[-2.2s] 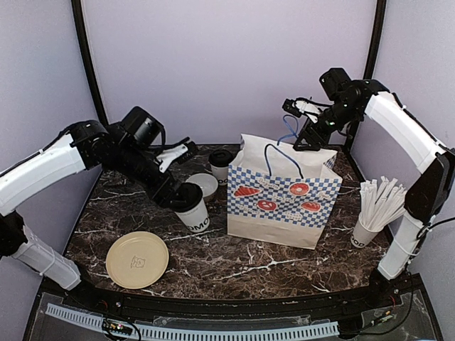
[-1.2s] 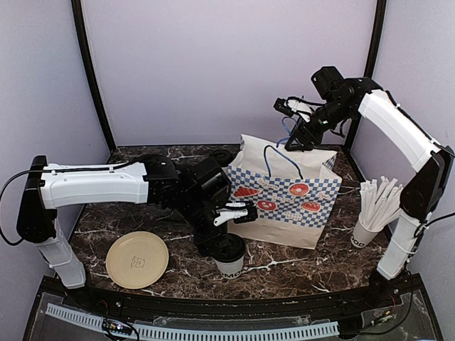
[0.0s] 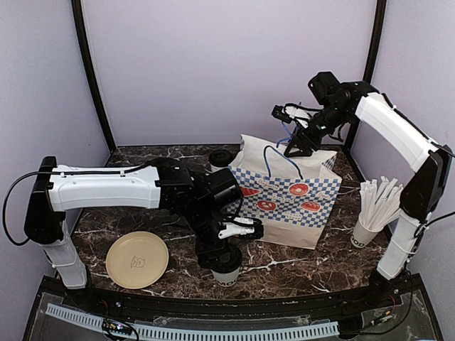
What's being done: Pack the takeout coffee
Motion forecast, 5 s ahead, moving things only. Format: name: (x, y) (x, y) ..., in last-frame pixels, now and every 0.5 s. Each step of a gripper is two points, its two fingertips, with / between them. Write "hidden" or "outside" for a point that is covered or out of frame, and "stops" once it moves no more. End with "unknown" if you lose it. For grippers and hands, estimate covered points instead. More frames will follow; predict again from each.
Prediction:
white coffee cup with black lid: (226, 265) (224, 265) (221, 257) (208, 207) (217, 177) (248, 181) (256, 208) hidden hidden hidden hidden
blue checkered paper bag: (282, 193) (282, 193) (282, 193) (281, 193) (280, 199) (278, 210) (275, 220) (271, 229) stops
brown cardboard cup carrier: hidden hidden hidden hidden hidden (264, 218) (264, 224) (264, 230) (266, 228) stops
robot's left gripper: (225, 244)/(227, 272) (223, 246)/(224, 270) (222, 239)/(225, 263) (200, 193)/(209, 220) (172, 111)/(188, 136) (235, 158)/(243, 192) (257, 183)/(258, 218) (265, 206)/(260, 237) (252, 217)/(243, 245) (251, 213)/(243, 240) (248, 208)/(242, 235)
robot's right gripper: (286, 156)/(291, 143) (285, 154)/(290, 143) (289, 146)/(295, 136) (291, 136)/(292, 134) (277, 149)/(277, 148) (280, 167)/(280, 166) (280, 173)/(279, 173) (279, 183)/(279, 183) (277, 188)/(276, 187) stops

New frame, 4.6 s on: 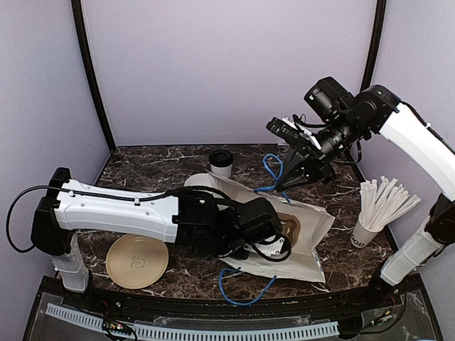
white coffee cup with black lid: hidden hidden hidden hidden hidden hidden hidden (254, 213) (251, 222) (247, 238) (256, 238)
blue checkered paper bag: (269, 229) (268, 228) (267, 227) (267, 226) (267, 224) (274, 214) (279, 208) (281, 206) (281, 219) (281, 240) (282, 240)
brown cardboard cup carrier: (267, 227) (267, 226) (267, 228) (267, 228) (267, 226) (268, 223) (269, 221) (271, 221) (270, 234) (269, 255) (272, 255)
robot's left gripper: (251, 212)/(243, 239) (248, 208)/(242, 235) (251, 208)/(246, 236) (248, 204)/(244, 232) (249, 207)/(245, 234) (249, 205)/(245, 231) (253, 201)/(252, 225) (255, 200)/(255, 224) (248, 211)/(249, 234) (247, 224)/(248, 249) (257, 226)/(257, 251)
robot's right gripper: (276, 189)/(275, 188) (273, 188)/(273, 187) (273, 187)/(273, 186) (273, 187)/(273, 186) (273, 187)/(273, 186) (276, 192)/(270, 181) (304, 147)/(299, 131) (301, 147)/(307, 140) (301, 153)/(306, 147) (301, 160)/(306, 152) (296, 165)/(300, 157)

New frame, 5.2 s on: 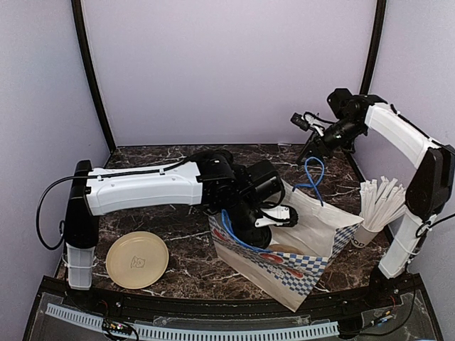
white coffee cup with black lid: (255, 238) (249, 241) (257, 228) (257, 218) hidden (235, 200) (234, 210) hidden (227, 221) (226, 221) (231, 218)
blue checkered paper bag: (281, 240) (274, 243) (271, 239) (271, 238) (271, 232) (267, 203) (266, 208) (266, 218) (263, 220) (261, 220) (260, 213)
brown cardboard cup carrier: (271, 255) (270, 253) hidden hidden hidden (254, 199) (255, 207) (255, 211) (253, 215) stops
robot's left gripper: (257, 224)/(257, 250) (253, 221)/(253, 256) (259, 205)/(262, 242) (258, 196)/(264, 232) (253, 177)/(261, 215) (237, 148)/(249, 188) (237, 174)/(243, 209) (251, 209)/(249, 246) (236, 210)/(234, 234) (233, 210)/(230, 232) (241, 206)/(240, 222)
robot's right gripper: (297, 163)/(301, 155) (304, 149)/(308, 139) (314, 147)/(315, 134) (307, 200)/(302, 180) (290, 192)/(290, 187) (282, 156)/(282, 155) (272, 180)/(272, 178) (271, 182)/(271, 181) (270, 181)/(270, 179) stops

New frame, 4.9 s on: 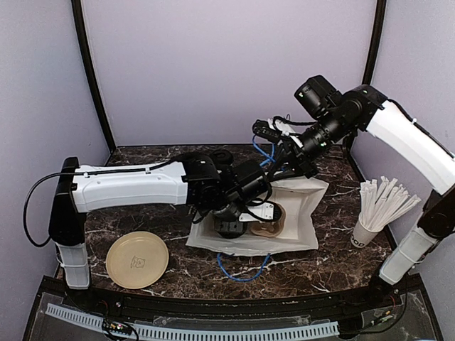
white coffee cup with black lid: (230, 220) (232, 211) (230, 212) (224, 217) (222, 221) (224, 221) (223, 220) hidden hidden (225, 221) (222, 223)
blue checkered paper bag: (260, 215) (259, 207) (259, 204) (258, 213) (257, 218) (254, 217) (254, 215) (255, 208) (255, 207) (252, 216) (252, 218)
brown cardboard cup carrier: (252, 219) (252, 215) (252, 214) (251, 217) (251, 220) (251, 223) (251, 222) hidden hidden (250, 226) (250, 229)
robot's left gripper: (238, 209)/(237, 225) (246, 184)/(249, 202) (240, 184)/(242, 208) (227, 210)/(224, 236) (229, 211)/(227, 231) (229, 210)/(228, 225) (235, 206)/(234, 218) (239, 180)/(241, 193) (238, 182)/(242, 206) (226, 202)/(228, 237) (227, 208)/(229, 236)
robot's right gripper: (268, 179)/(268, 178) (271, 169)/(271, 168) (264, 177)/(264, 175) (262, 187)/(262, 185) (262, 189)/(261, 187) (262, 189)/(261, 187) (262, 191)/(262, 189) (271, 167)/(271, 166) (262, 179)/(262, 178) (259, 189)/(259, 187) (259, 193)/(258, 191)

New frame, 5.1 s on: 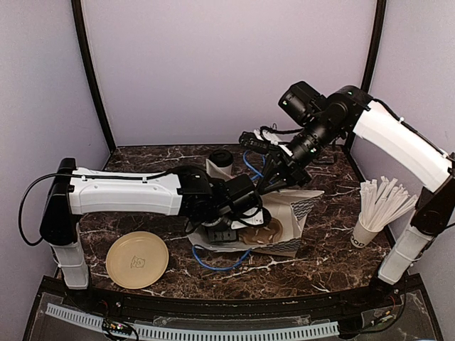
white coffee cup with black lid: (222, 224) (224, 219) (226, 216) (227, 215) (232, 217) (232, 216) hidden hidden hidden (219, 133) (205, 179)
blue checkered paper bag: (253, 217) (252, 216) (251, 213) (252, 211) (257, 212) (256, 210) (249, 210) (245, 209) (255, 200) (261, 193) (260, 193)
robot's left gripper: (227, 213)/(229, 234) (225, 216)/(225, 228) (229, 198)/(231, 210) (223, 188)/(237, 217) (219, 197)/(242, 221) (222, 192)/(243, 220) (220, 199)/(243, 222) (211, 206)/(232, 222) (221, 168)/(245, 187) (195, 106)/(222, 124) (195, 176)/(206, 207)
robot's right gripper: (258, 193)/(258, 191) (258, 192)/(258, 190) (260, 177)/(259, 176) (256, 171)/(256, 170) (256, 179)/(256, 178) (255, 174)/(255, 174) (254, 172)/(254, 171) (254, 173)/(254, 172) (272, 154)/(272, 153) (274, 144)/(274, 143) (280, 131)/(287, 116)

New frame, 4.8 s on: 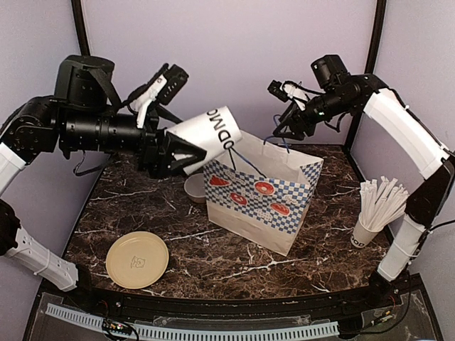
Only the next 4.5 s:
white coffee cup with black lid: (202, 140) (212, 263) (209, 275) (197, 282) (177, 292) (177, 292) (177, 290) (176, 291) (187, 250) (219, 236)
robot's left gripper: (188, 129)/(205, 154) (199, 246)/(208, 275) (202, 261)/(211, 289) (205, 260)/(216, 291) (205, 214)/(226, 246) (108, 172)/(138, 171) (118, 171)/(150, 174) (114, 170)/(145, 174) (147, 161)/(168, 184) (190, 184)/(196, 233)
robot's right gripper: (275, 134)/(281, 121) (300, 141)/(306, 123) (304, 157)/(307, 136) (305, 164)/(308, 143) (312, 165)/(310, 144) (239, 286)/(225, 254) (191, 300)/(185, 268) (187, 304)/(183, 279) (210, 265)/(196, 239) (241, 256)/(226, 229)

